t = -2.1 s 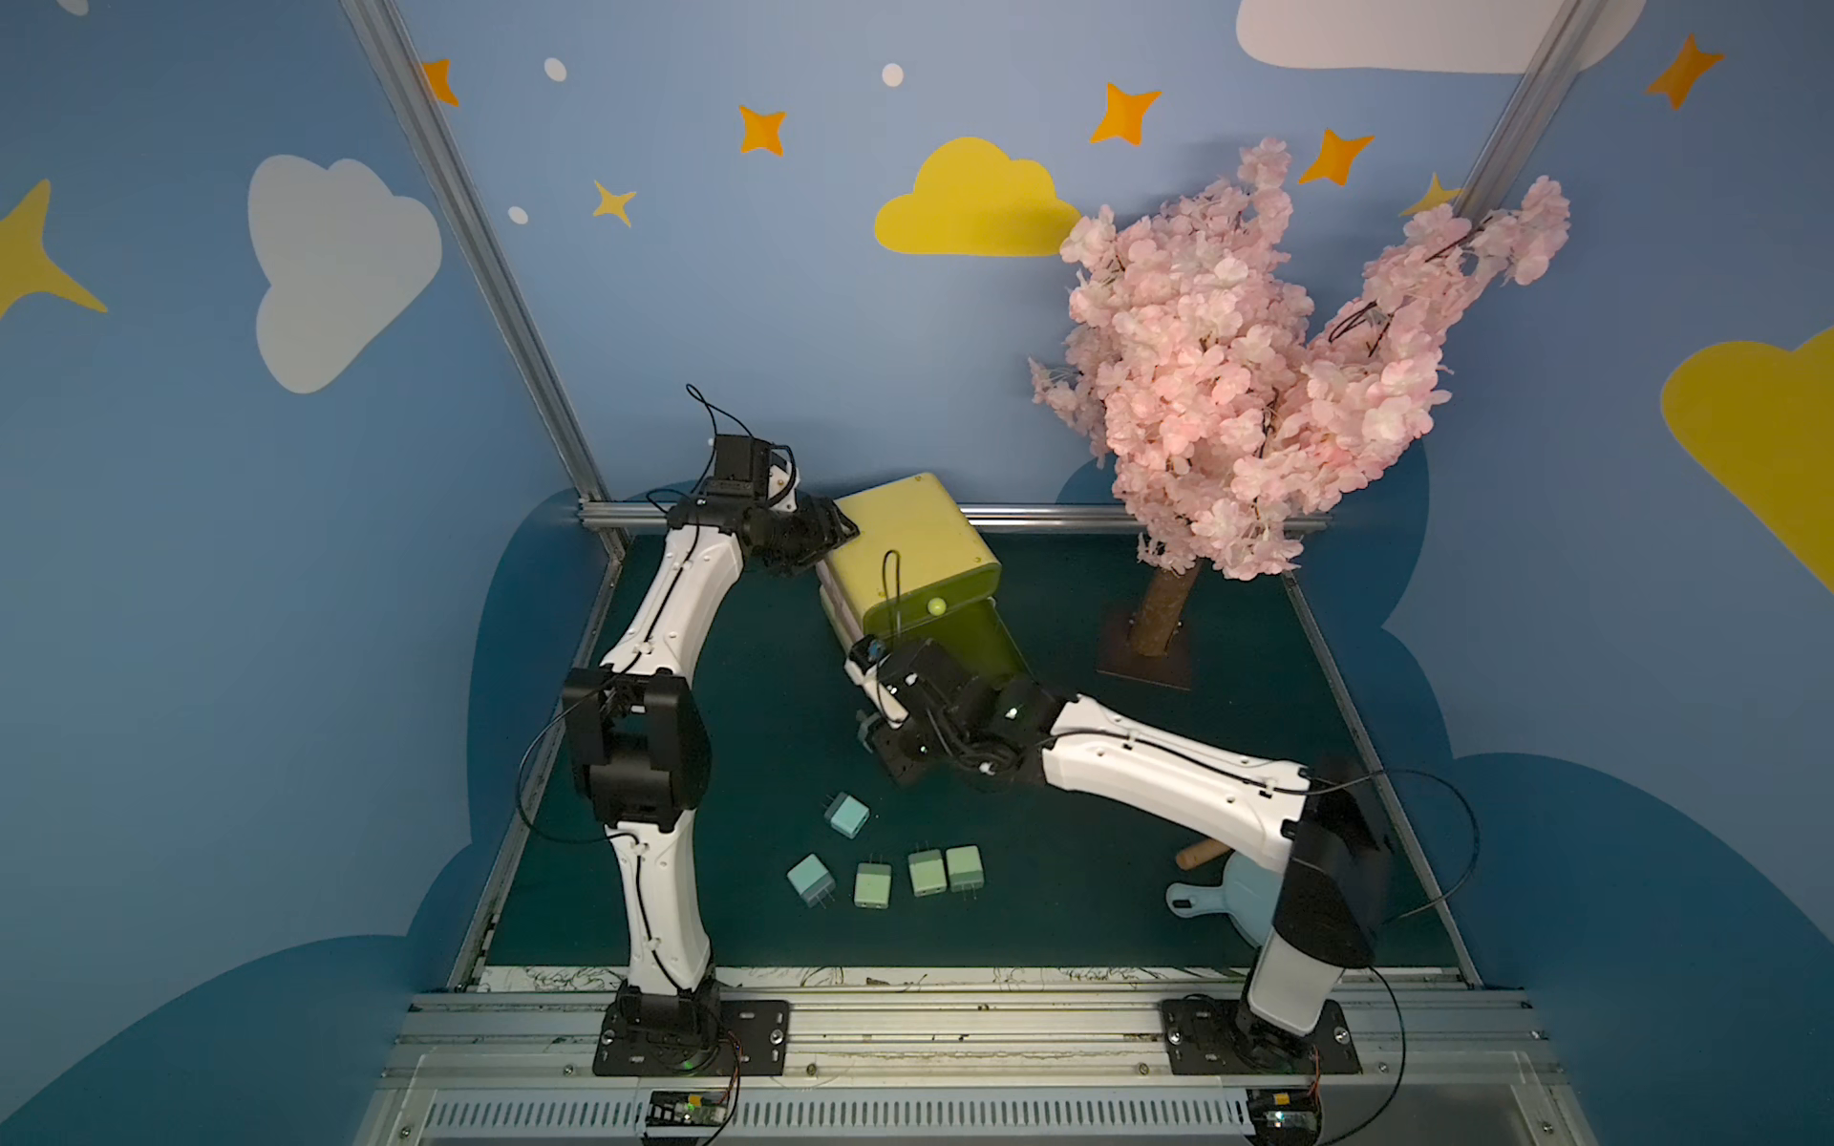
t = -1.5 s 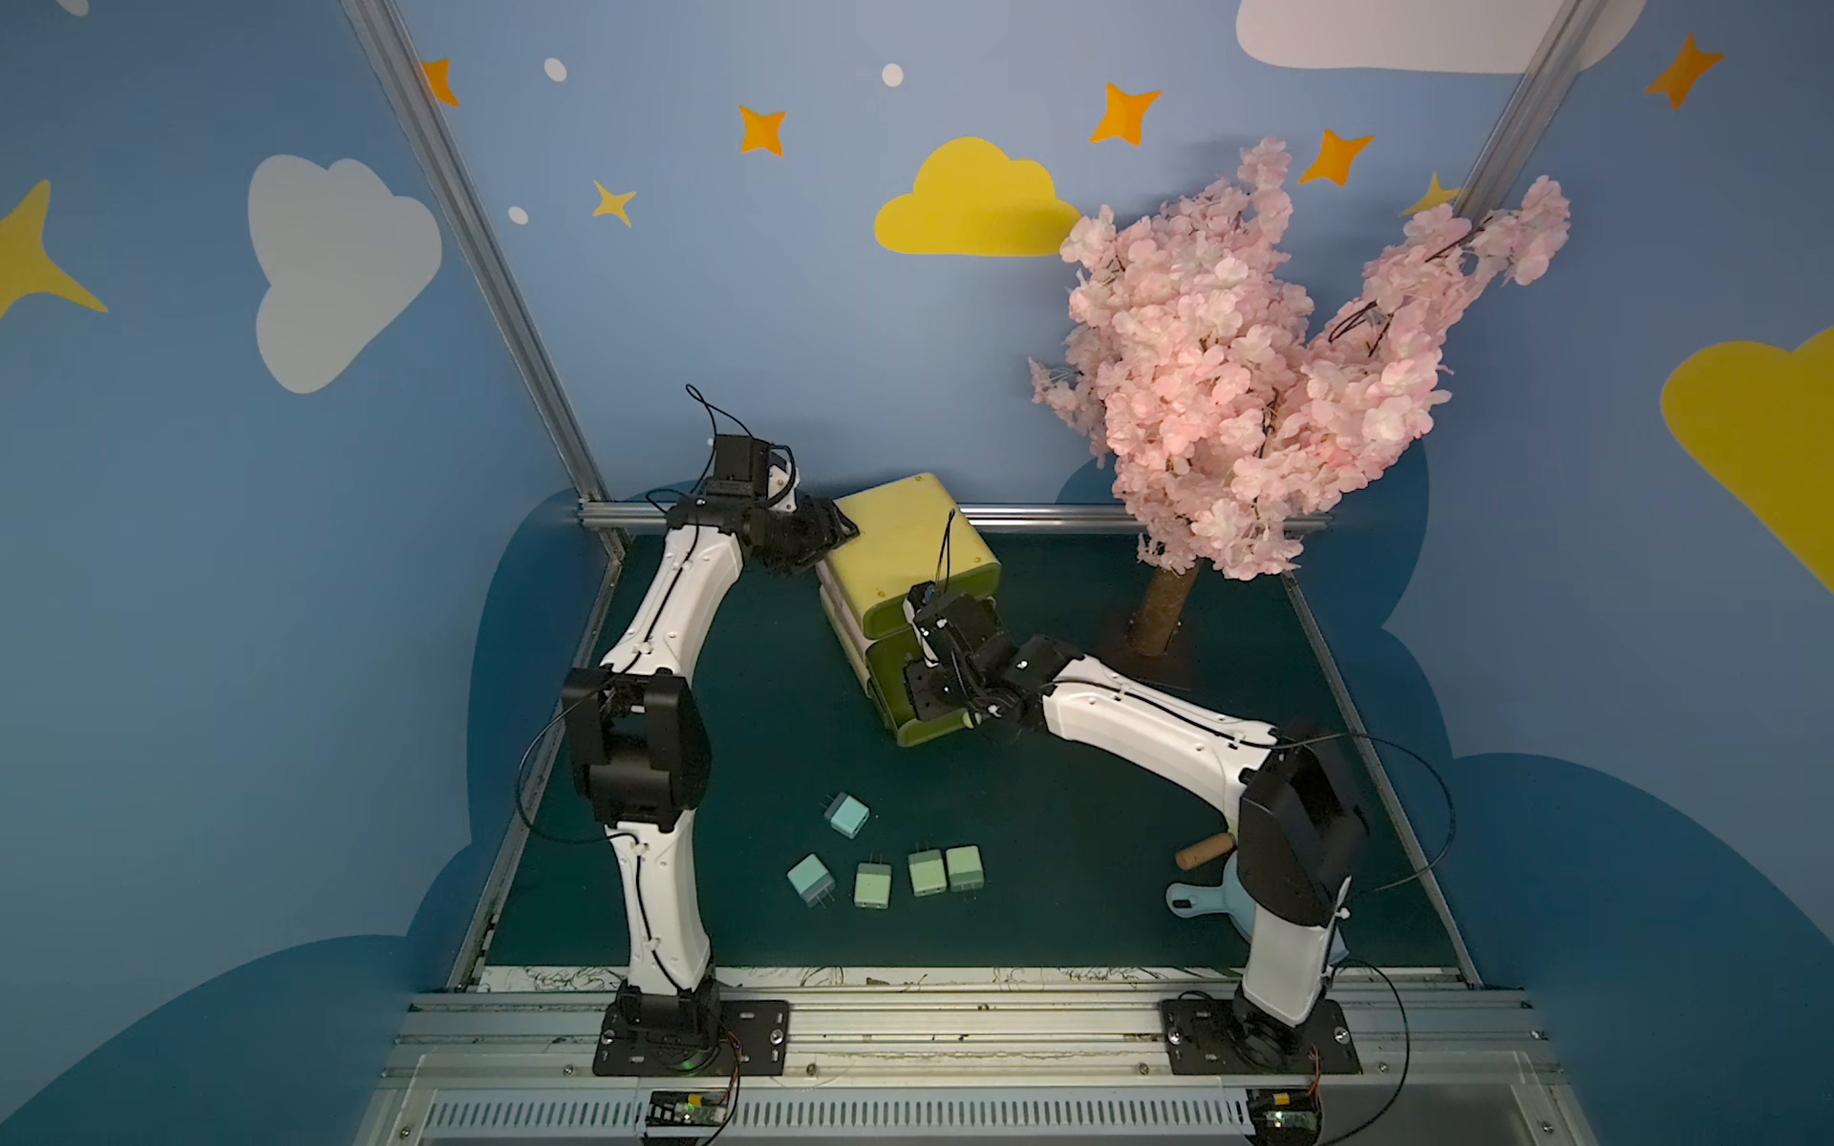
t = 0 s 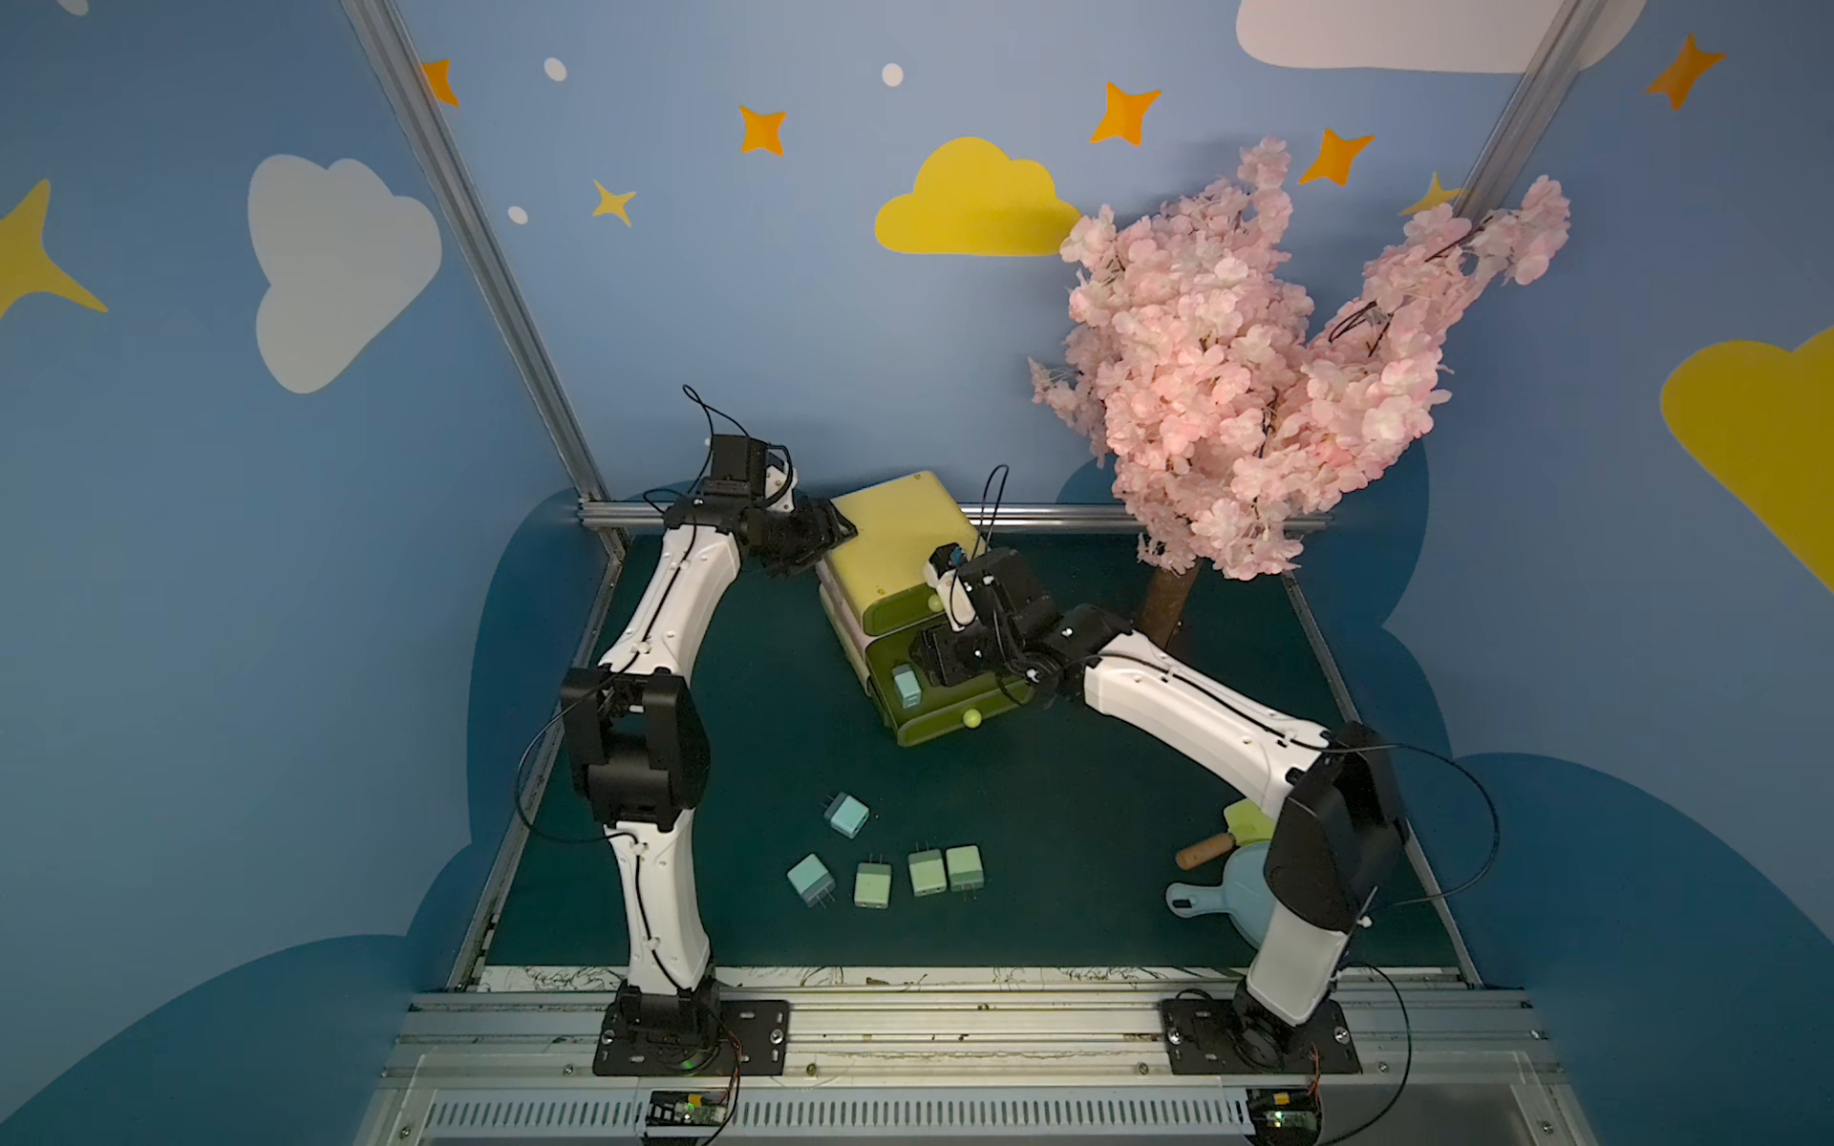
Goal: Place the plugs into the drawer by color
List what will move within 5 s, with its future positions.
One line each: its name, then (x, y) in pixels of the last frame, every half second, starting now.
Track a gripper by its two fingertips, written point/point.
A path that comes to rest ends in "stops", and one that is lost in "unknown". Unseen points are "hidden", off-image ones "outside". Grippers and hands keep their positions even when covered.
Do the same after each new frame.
blue plug: (845, 814) (845, 814) hidden hidden hidden hidden hidden hidden hidden (946, 688) (946, 688)
right gripper: (917, 679)/(926, 645) (845, 820)/(867, 795) (838, 831)/(864, 810) (850, 810)/(874, 789) (885, 766)/(904, 742) (919, 723)/(934, 696) (940, 697)/(951, 668) (929, 713)/(942, 685) (872, 782)/(895, 759) (816, 852)/(847, 833) (797, 894)/(829, 872)

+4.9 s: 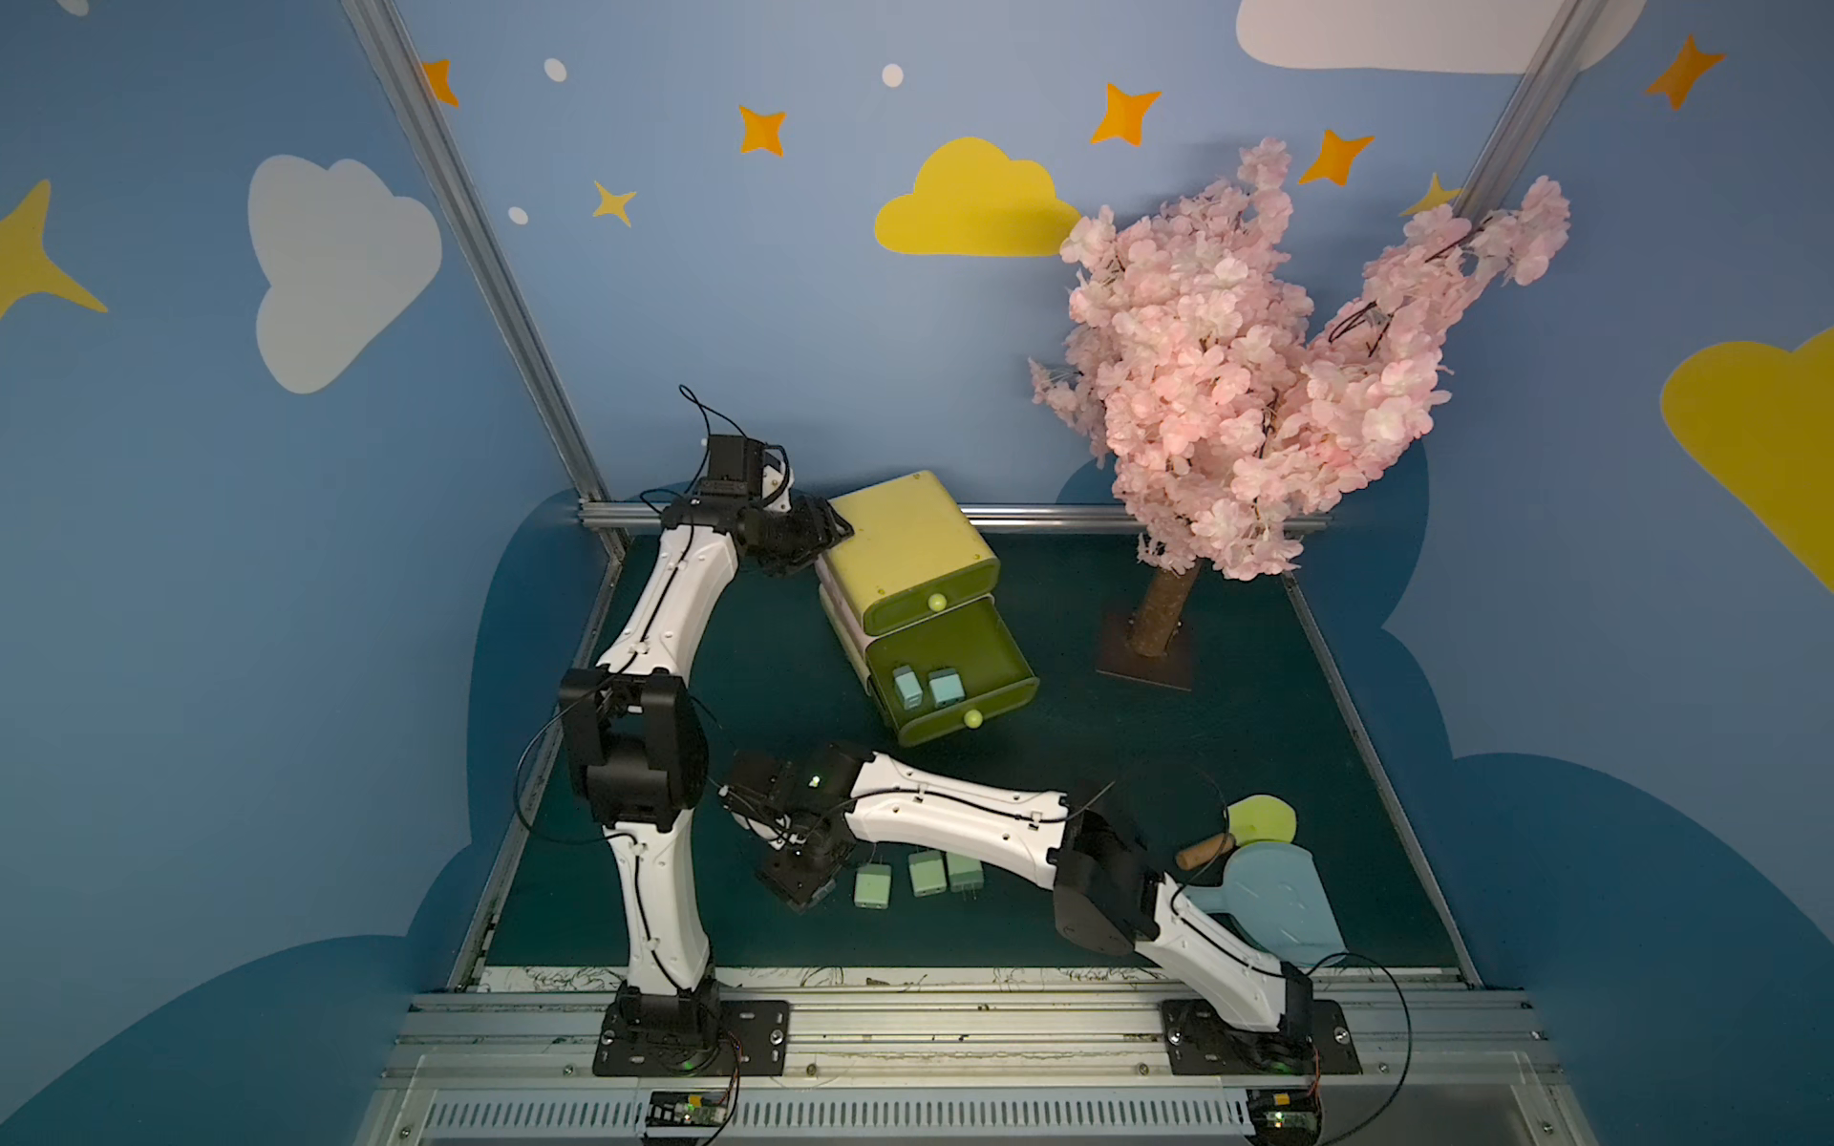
blue plug: (811, 880) hidden hidden hidden hidden hidden hidden hidden (974, 647) stops
right gripper: (797, 894)/(831, 871) (797, 894)/(825, 874) (810, 871)/(839, 852) (861, 790)/(889, 774) (960, 659)/(989, 645) (960, 662)/(988, 647) (960, 665)/(986, 645) (965, 667)/(989, 642) (995, 678)/(997, 644) (1003, 783)/(1018, 761) (986, 768)/(997, 750)

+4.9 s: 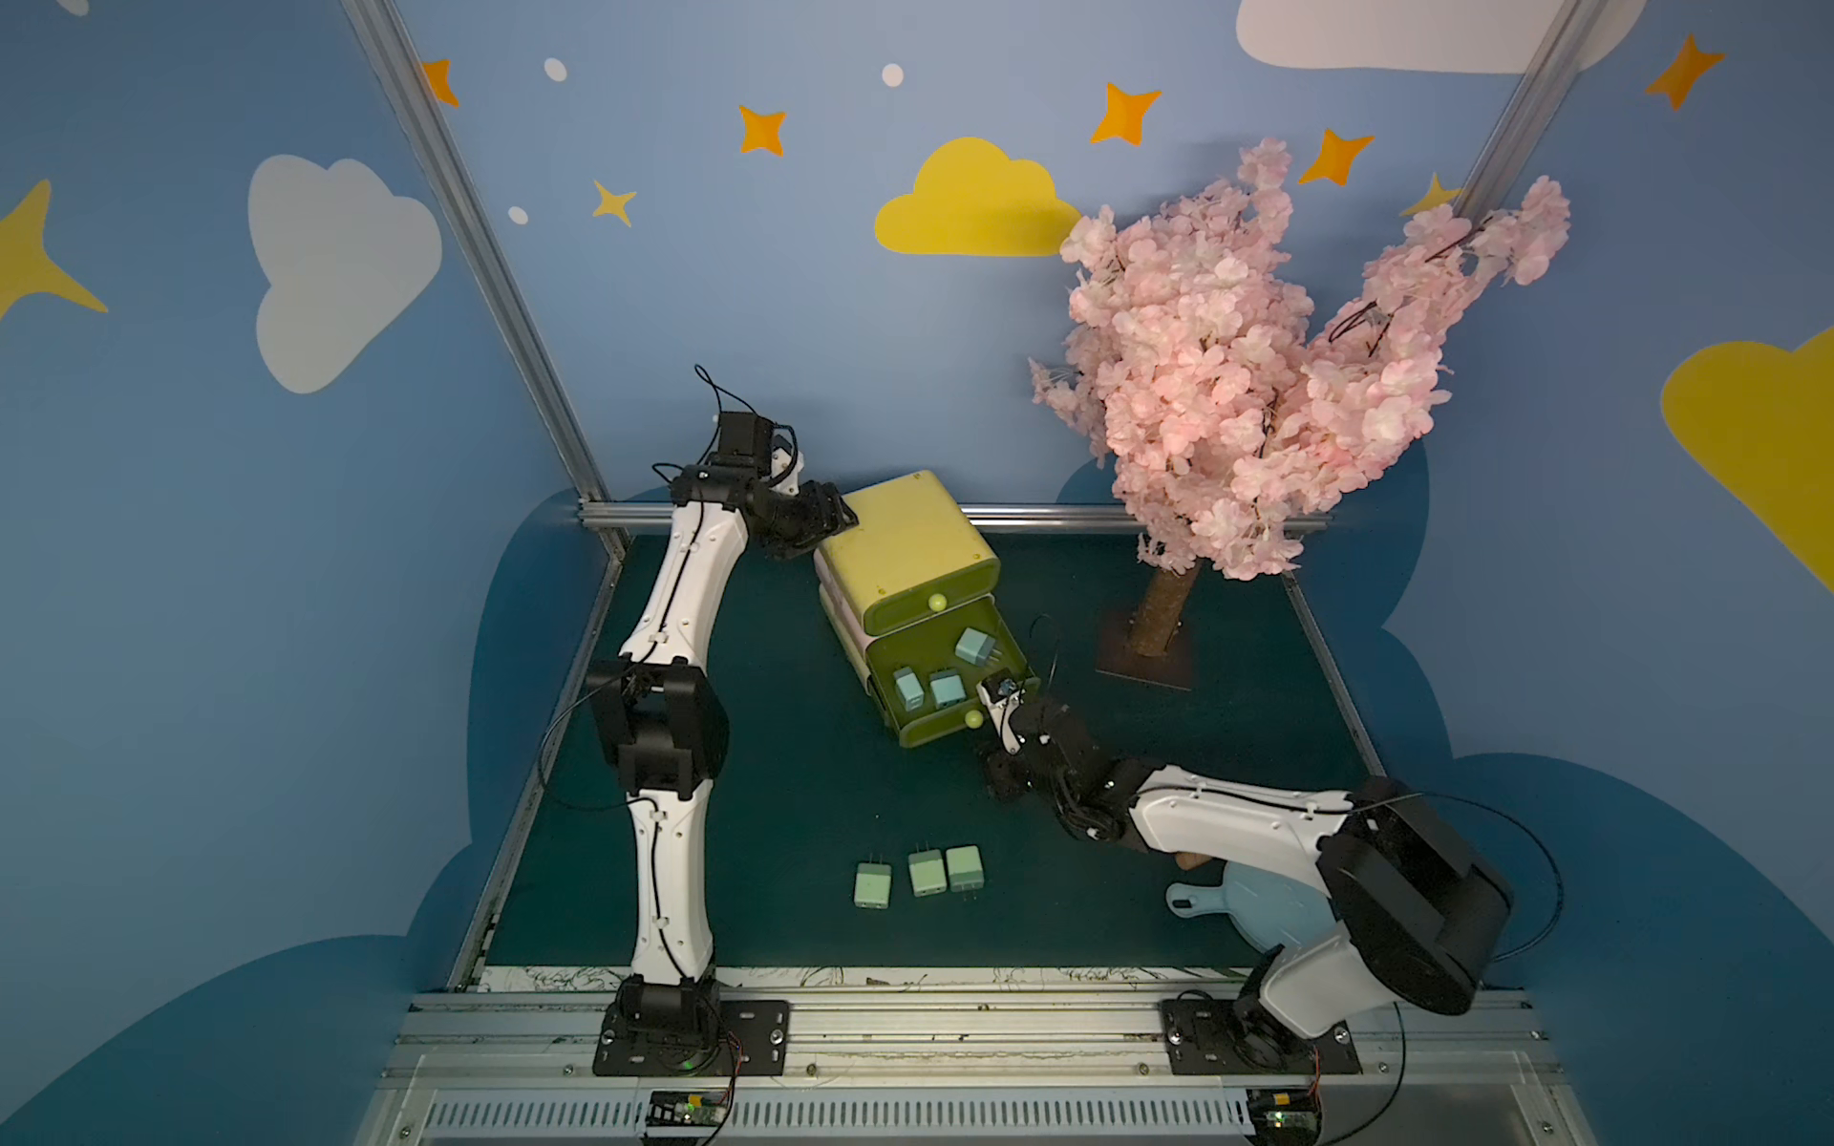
blue plug: (908, 688) (908, 682) (898, 665) (889, 651) (883, 642) hidden hidden hidden hidden hidden hidden
blue plug: (946, 688) (946, 682) (935, 664) (924, 647) (917, 636) hidden hidden hidden hidden hidden hidden
green drawer with knob: (949, 668) (946, 659) (935, 641) (927, 625) (918, 610) stops
right gripper: (989, 771)/(1000, 753) (969, 748)/(980, 731) (954, 726)/(965, 709) (937, 704)/(949, 687) (923, 687)/(935, 670) (915, 676)/(927, 659) (922, 688)/(934, 670) (932, 689)/(948, 665) (940, 690)/(960, 662) (928, 678)/(947, 657) (929, 678)/(943, 664)

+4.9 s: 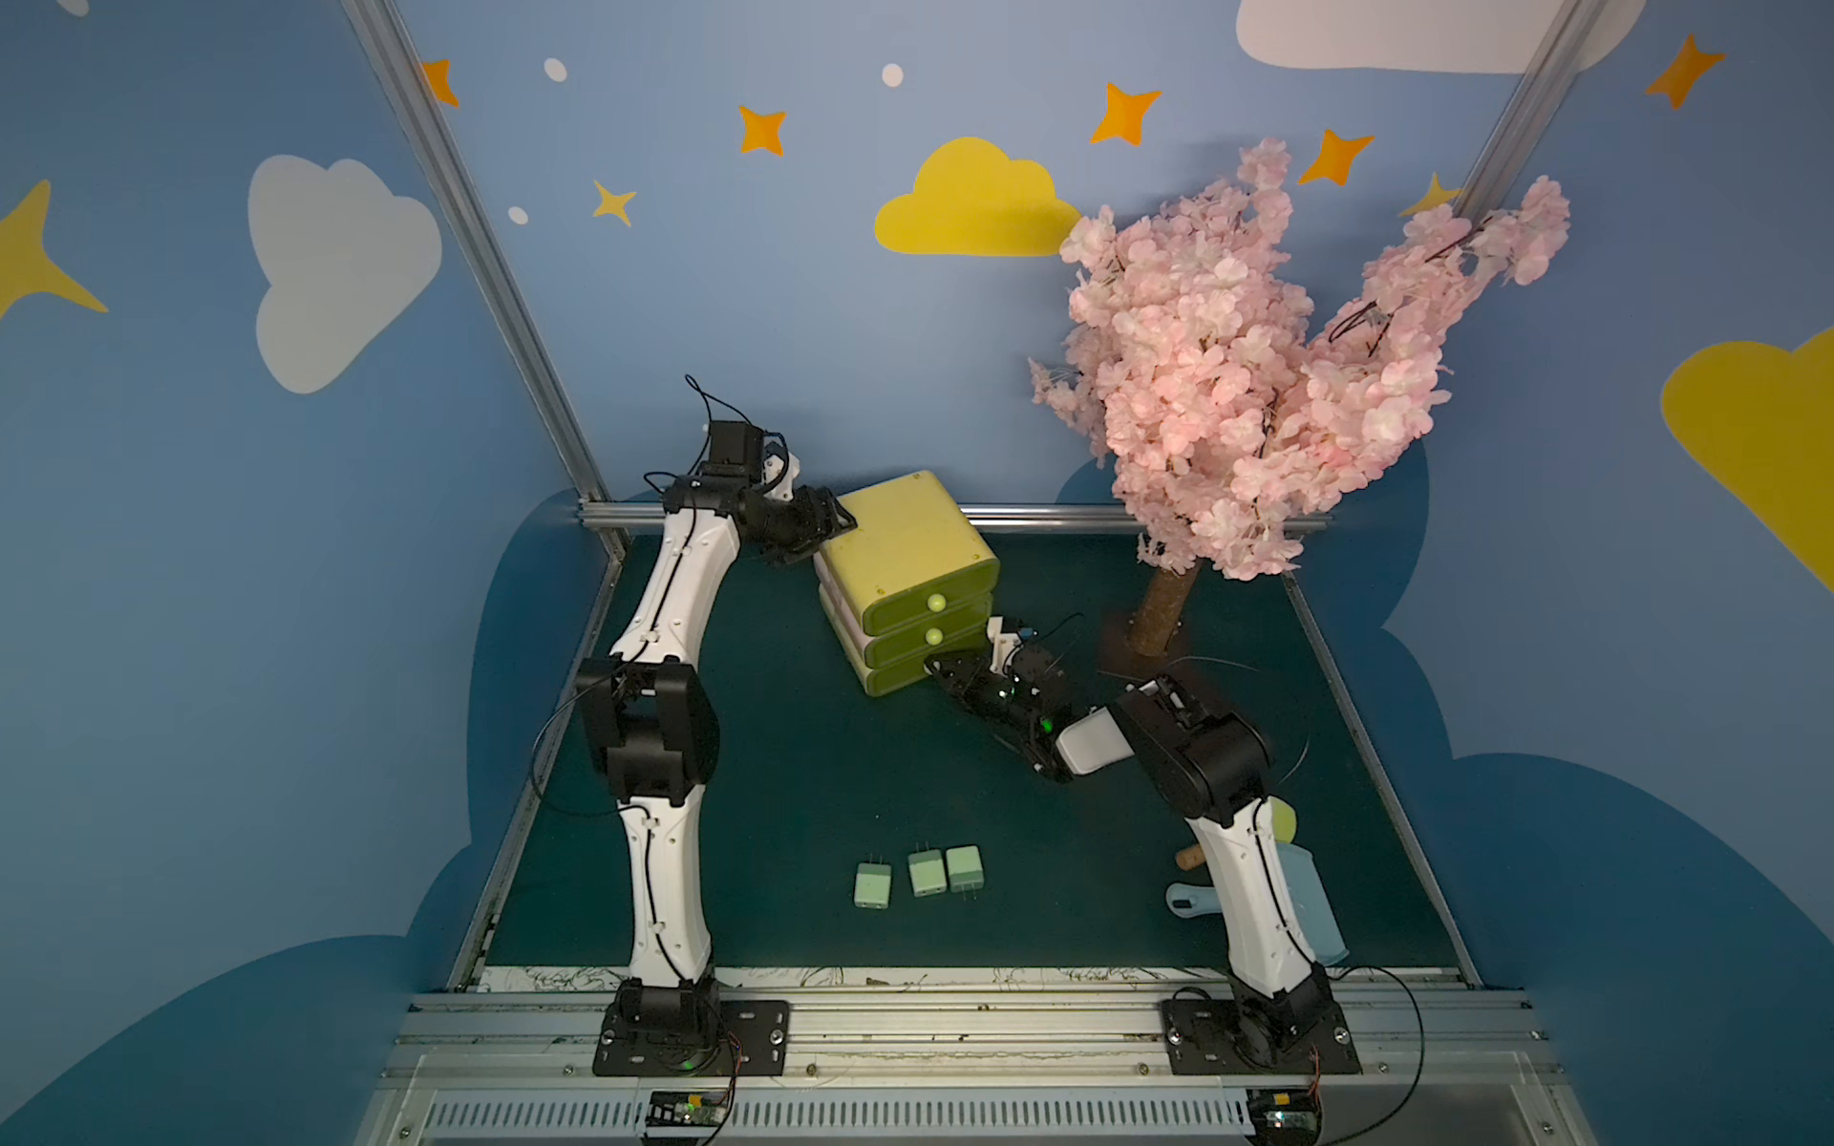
green drawer with knob: (911, 596) (924, 617) (937, 639) (937, 639) (937, 639) (930, 626) (920, 609) (911, 596) stops
green drawer with knob: (908, 627) (923, 650) (937, 673) (943, 688) stops
right gripper: (926, 673)/(940, 659) (943, 698)/(957, 683) (960, 722)/(974, 708) (971, 733)/(986, 719) (983, 742)/(994, 719) (958, 703)/(968, 682) (935, 668)/(944, 647) (920, 650)/(928, 630) (914, 696)/(923, 676) (960, 842)/(991, 828) (948, 869)/(989, 857)

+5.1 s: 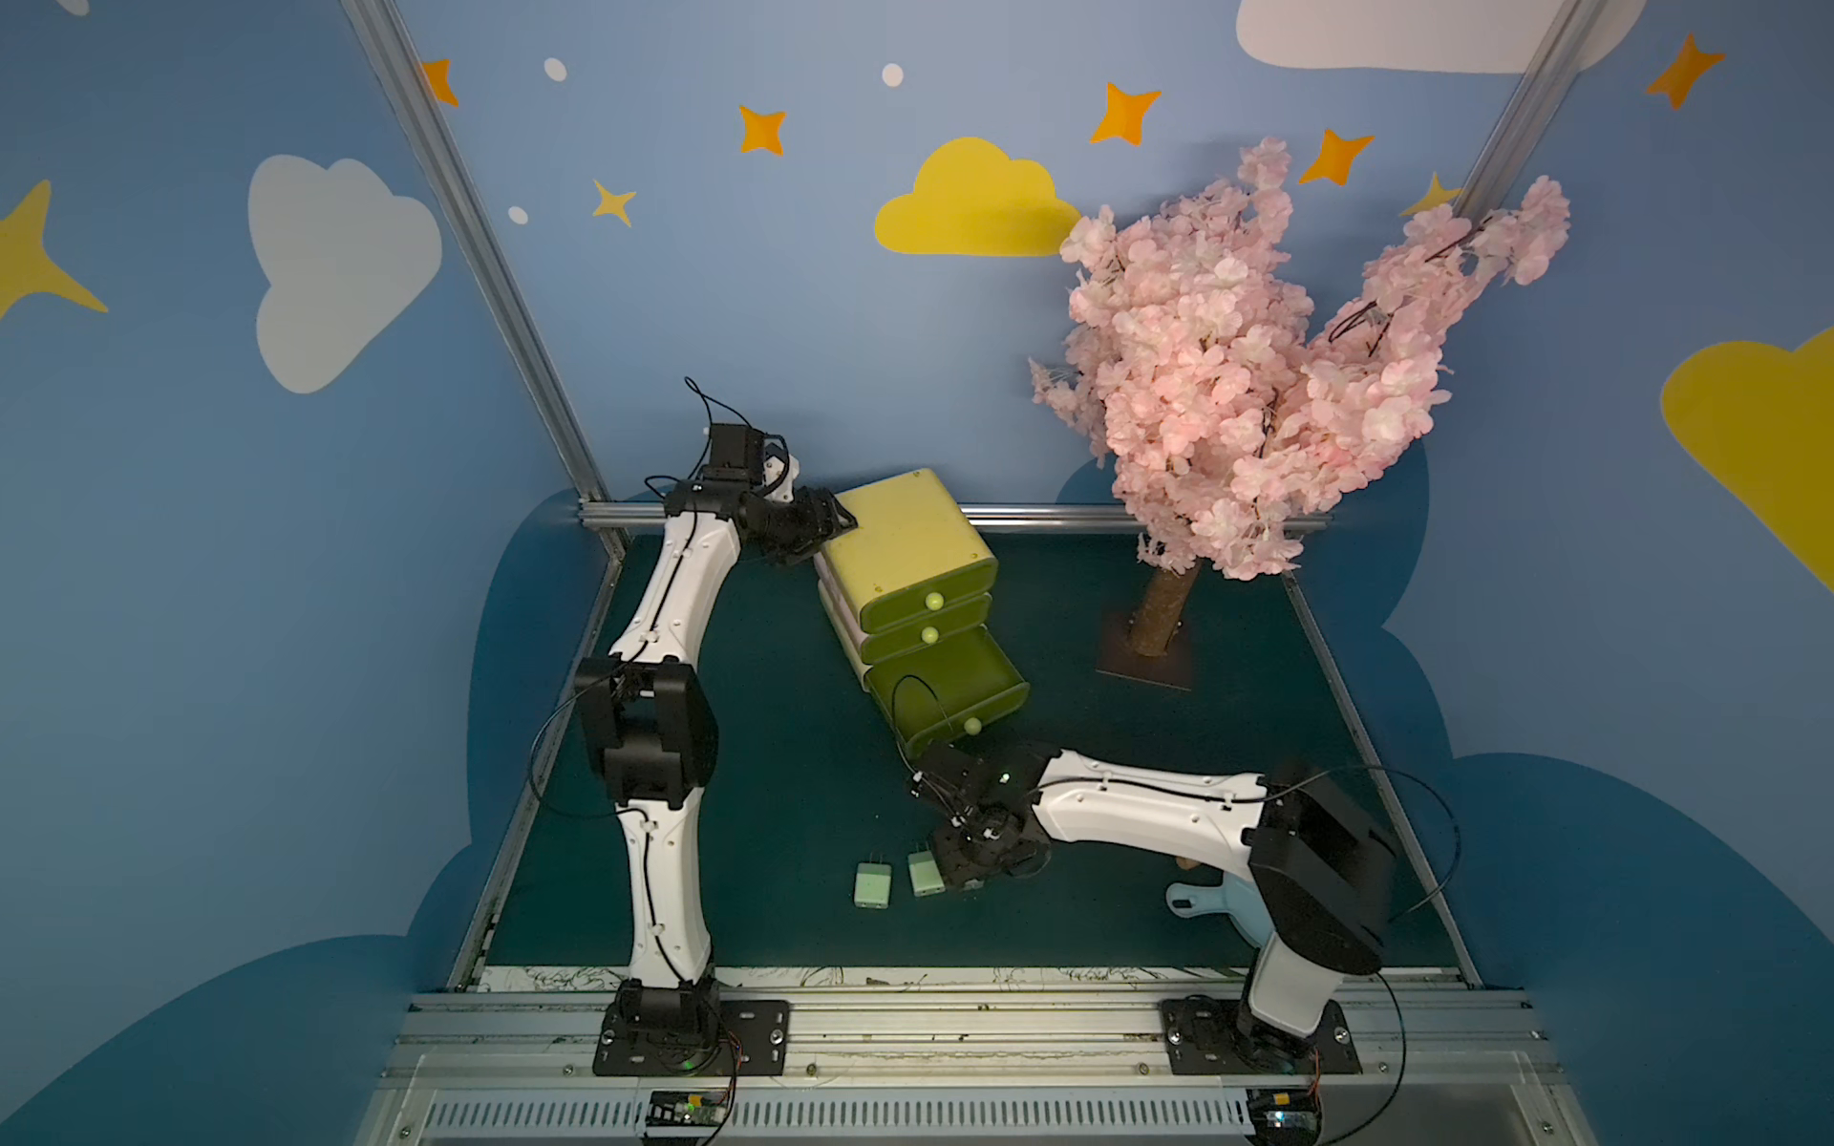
green plug: (963, 868) hidden (977, 845) (977, 845) hidden hidden hidden hidden hidden hidden (911, 722)
right gripper: (946, 874)/(989, 862) (954, 871)/(989, 857) (943, 759)/(971, 745) (960, 834)/(994, 811) (960, 859)/(997, 839) (963, 831)/(994, 817) (917, 713)/(946, 699) (902, 725)/(934, 714) (900, 731)/(932, 719) (898, 743)/(939, 728) (904, 890)/(933, 864)

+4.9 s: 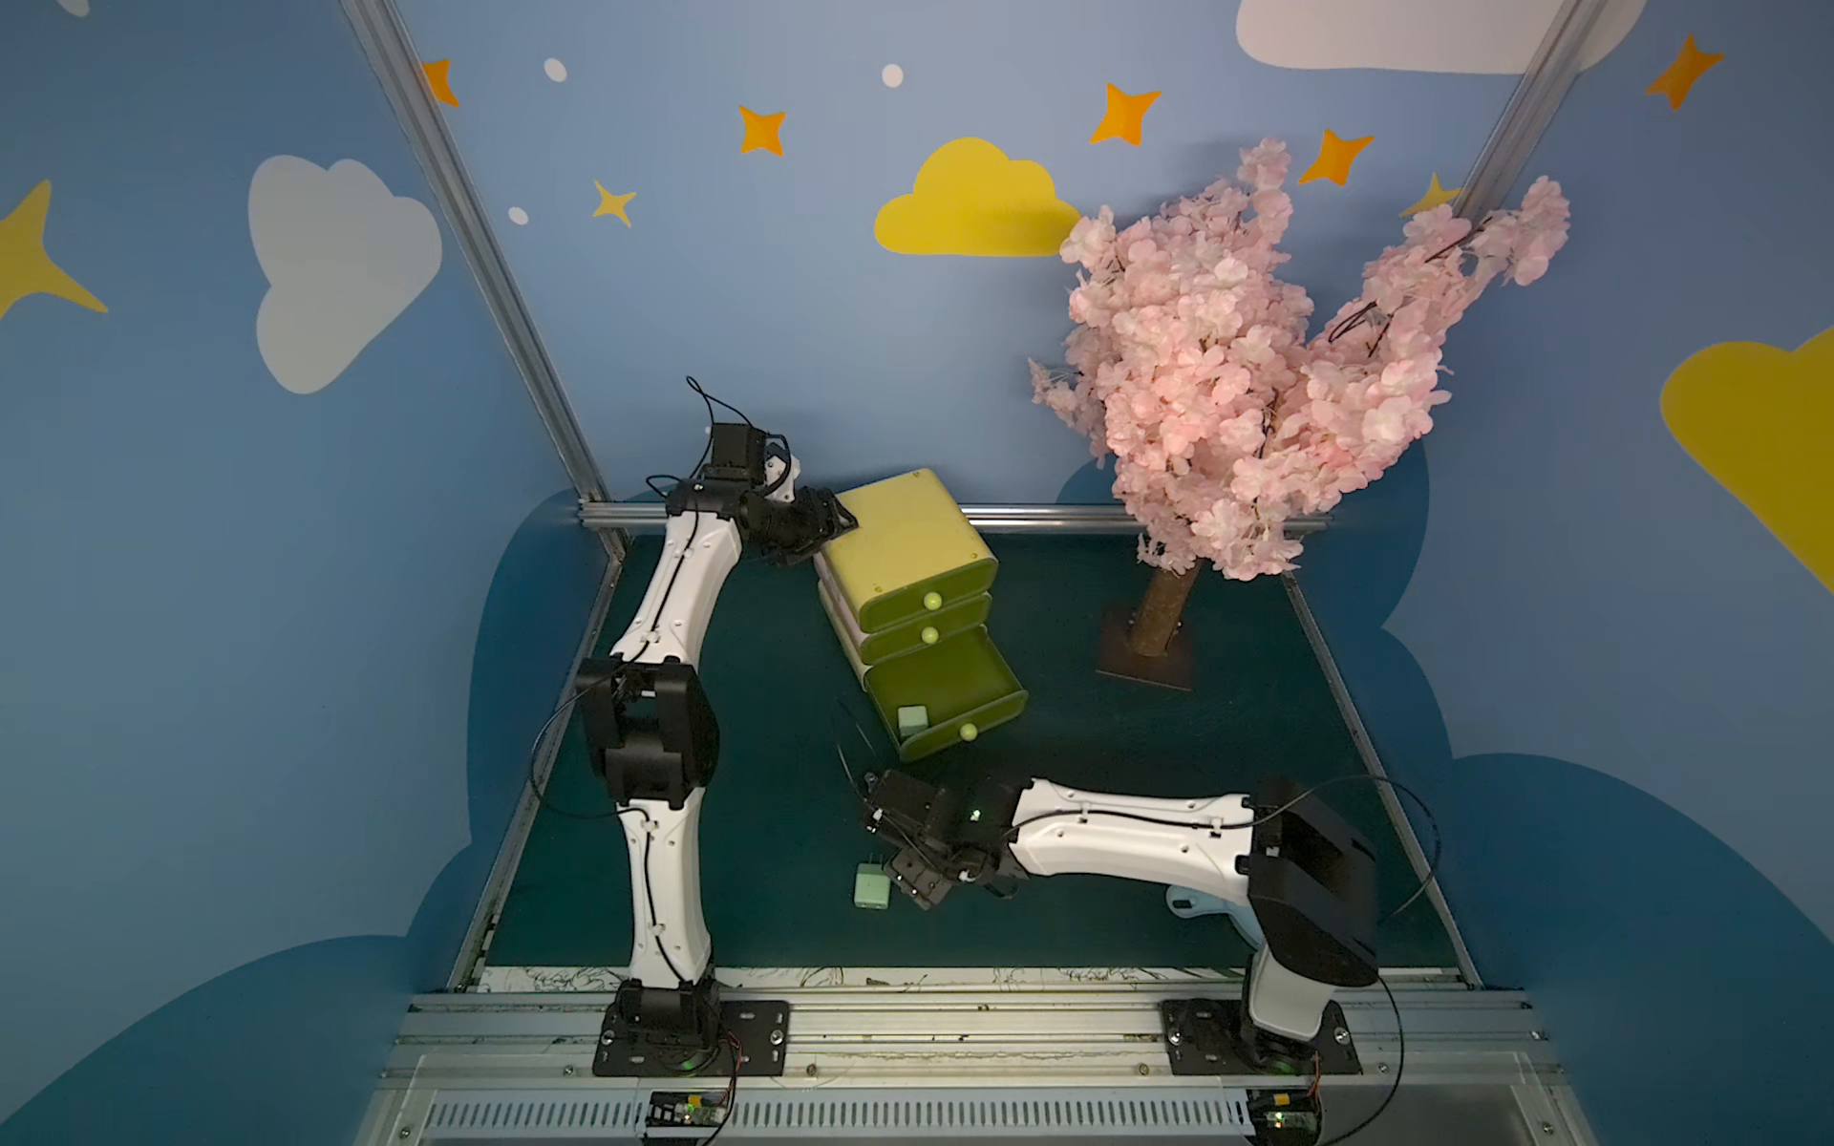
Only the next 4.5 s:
right gripper: (906, 888)/(934, 862) (897, 897)/(928, 871) (912, 899)/(942, 871) (928, 891)/(963, 868) (920, 891)/(960, 874) (917, 888)/(949, 874) (933, 831)/(965, 817) (942, 733)/(974, 721) stops

